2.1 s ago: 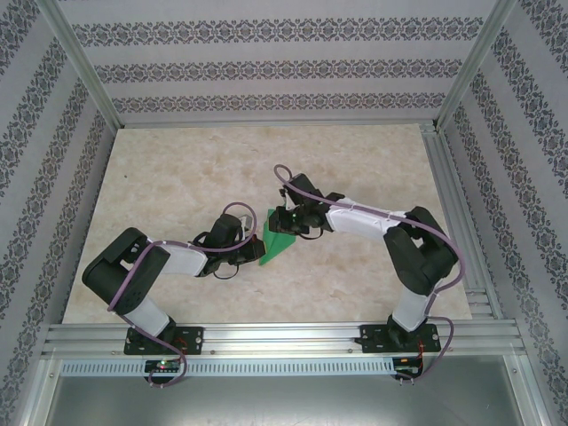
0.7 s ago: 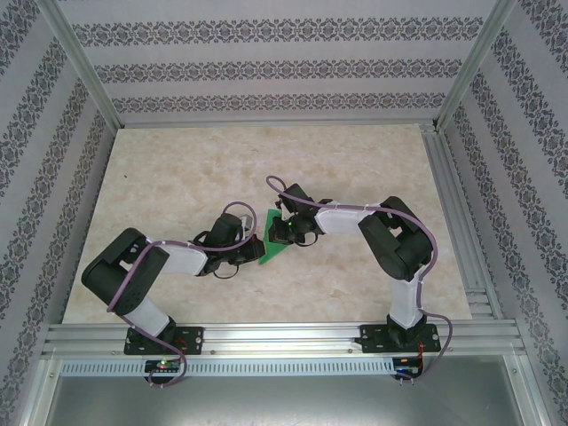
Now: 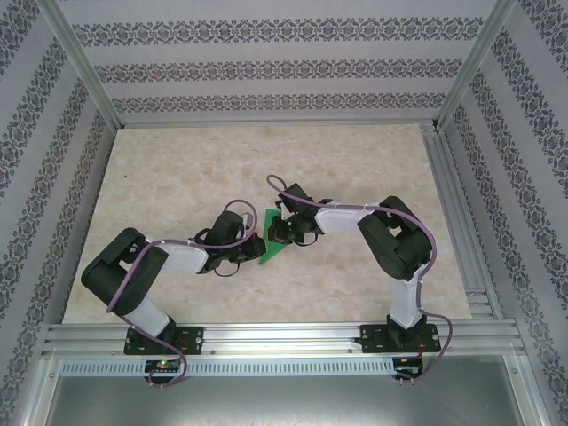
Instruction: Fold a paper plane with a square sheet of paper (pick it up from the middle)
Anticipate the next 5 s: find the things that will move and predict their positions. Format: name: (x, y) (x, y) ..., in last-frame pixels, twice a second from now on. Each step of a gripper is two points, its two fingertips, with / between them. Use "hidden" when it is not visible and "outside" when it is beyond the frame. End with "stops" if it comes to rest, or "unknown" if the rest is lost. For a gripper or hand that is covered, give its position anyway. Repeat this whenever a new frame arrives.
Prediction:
robot's right gripper: (270, 241)/(270, 241) (270, 240)/(270, 240) (272, 236)/(273, 236) (275, 218)/(277, 219) (269, 231)/(271, 231) (272, 233)/(273, 234) (285, 212)/(286, 212) (292, 196)/(294, 196) (273, 233)/(274, 233) stops

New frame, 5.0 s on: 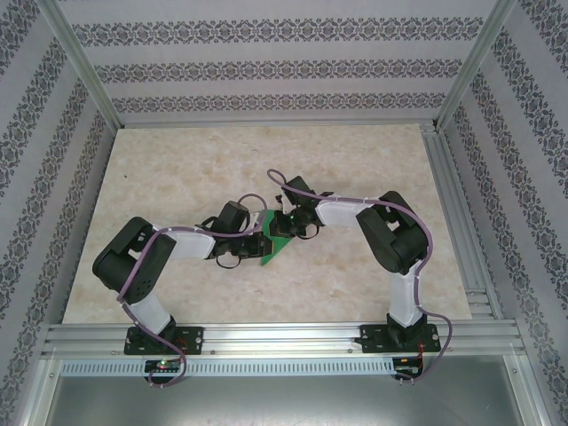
robot's left gripper: (270, 252)/(273, 251) (271, 253)/(273, 253) (272, 260)/(274, 260) (273, 264)/(275, 264) (269, 276)/(270, 276) (258, 246)/(262, 245) (268, 250)/(271, 249) (269, 255)/(272, 254) (264, 265)/(270, 265) (239, 238)/(258, 232) (234, 239)/(255, 230)
robot's right gripper: (271, 235)/(273, 236) (272, 235)/(273, 235) (272, 235)/(272, 235) (272, 235)/(272, 235) (271, 235)/(272, 235) (271, 234)/(272, 235) (271, 234)/(272, 235) (271, 234)/(271, 234) (270, 233)/(272, 233) (274, 215)/(285, 218) (272, 219)/(281, 222)

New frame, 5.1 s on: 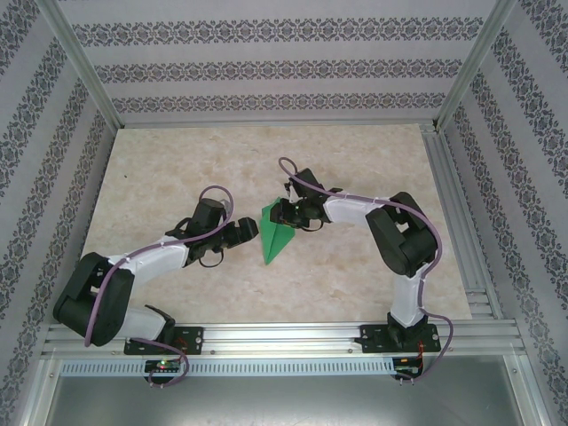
green folded paper: (276, 227) (269, 215) (262, 203) (259, 198) (260, 200) (261, 200) hidden (260, 214) (268, 217) stops
robot's left gripper: (234, 240)/(255, 230) (236, 240)/(255, 227) (245, 227)/(260, 214) (251, 215)/(258, 208) (252, 211)/(255, 208) (252, 211)/(253, 210) (237, 208)/(238, 208) (247, 216)/(250, 217) (266, 226)/(278, 229) (249, 218)/(273, 217) (210, 236)/(233, 223)
robot's right gripper: (271, 220)/(279, 222) (267, 221)/(267, 221) (261, 193)/(261, 193) (258, 188)/(258, 189) (259, 191)/(259, 192) (261, 192)/(264, 197) (296, 189)/(314, 194) (333, 196)/(356, 205) (344, 203)/(367, 213) (309, 217)/(327, 219) (253, 225)/(260, 224)

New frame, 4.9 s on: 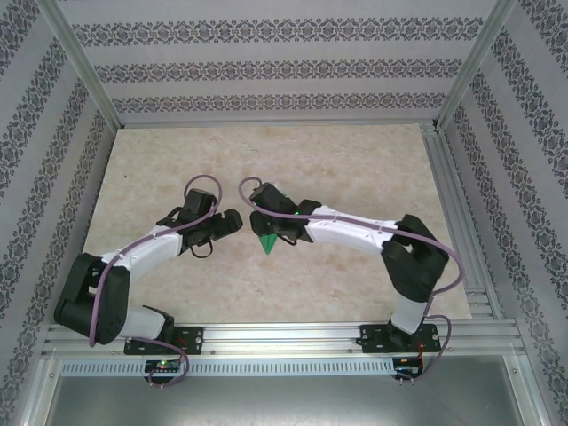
green folded paper: (270, 217) (270, 217) (270, 219) (270, 220) (271, 220) (271, 220) (269, 218) (262, 217) (257, 216) stops
robot's left gripper: (214, 233)/(237, 223) (216, 235)/(237, 223) (235, 234)/(249, 225) (252, 232)/(260, 226) (257, 229)/(264, 224) (259, 226)/(265, 222) (257, 225)/(258, 225) (250, 221)/(251, 221) (246, 229)/(247, 228) stops
robot's right gripper: (257, 222)/(264, 220) (260, 227)/(267, 226) (267, 231)/(273, 231) (269, 230)/(273, 230) (270, 230)/(273, 230) (270, 230)/(273, 230) (274, 215)/(286, 215) (282, 224)/(299, 216) (260, 250)/(270, 239) (250, 245)/(256, 238) (253, 241)/(254, 240)

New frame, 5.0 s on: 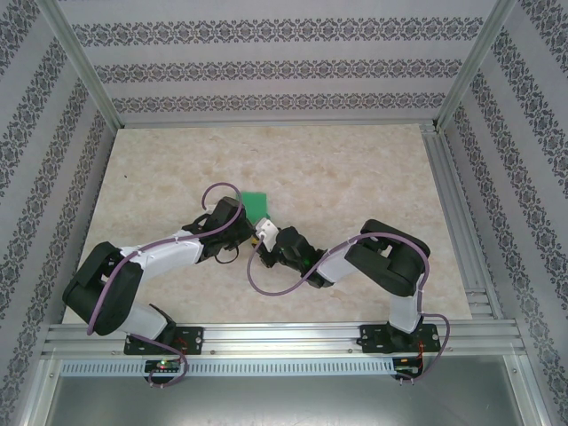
robot's left gripper: (246, 231)/(249, 229) (242, 230)/(249, 225) (248, 229)/(252, 227) (252, 225)/(252, 225) (251, 225)/(251, 225) (251, 225)/(251, 225) (241, 222)/(247, 216) (229, 225)/(241, 217) (234, 228)/(245, 222) (243, 232)/(252, 227) (251, 226)/(258, 223)
robot's right gripper: (253, 241)/(254, 240) (261, 241)/(261, 241) (262, 241)/(262, 241) (260, 242)/(268, 234) (250, 238)/(258, 230) (253, 235)/(255, 233) (260, 237)/(260, 237) (259, 237)/(260, 237) (255, 233)/(255, 233) (259, 230)/(259, 230) (263, 230)/(263, 230)

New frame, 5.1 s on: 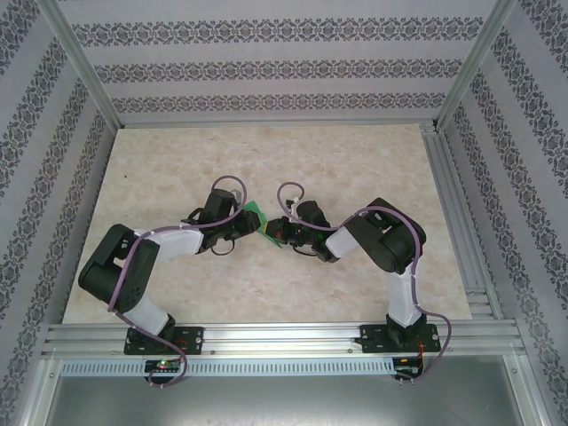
robot's left gripper: (252, 225)/(258, 222) (257, 227)/(262, 224) (261, 222)/(266, 220) (262, 222)/(267, 220) (263, 222)/(267, 220) (263, 222)/(267, 220) (263, 222)/(267, 220) (263, 222)/(268, 220) (264, 222)/(268, 219) (264, 221)/(270, 218) (270, 225)/(277, 222)
robot's right gripper: (263, 230)/(263, 230) (267, 228)/(267, 228) (268, 227)/(268, 227) (269, 227)/(269, 227) (269, 226)/(269, 226) (274, 230)/(277, 232) (278, 235)/(279, 236) stops

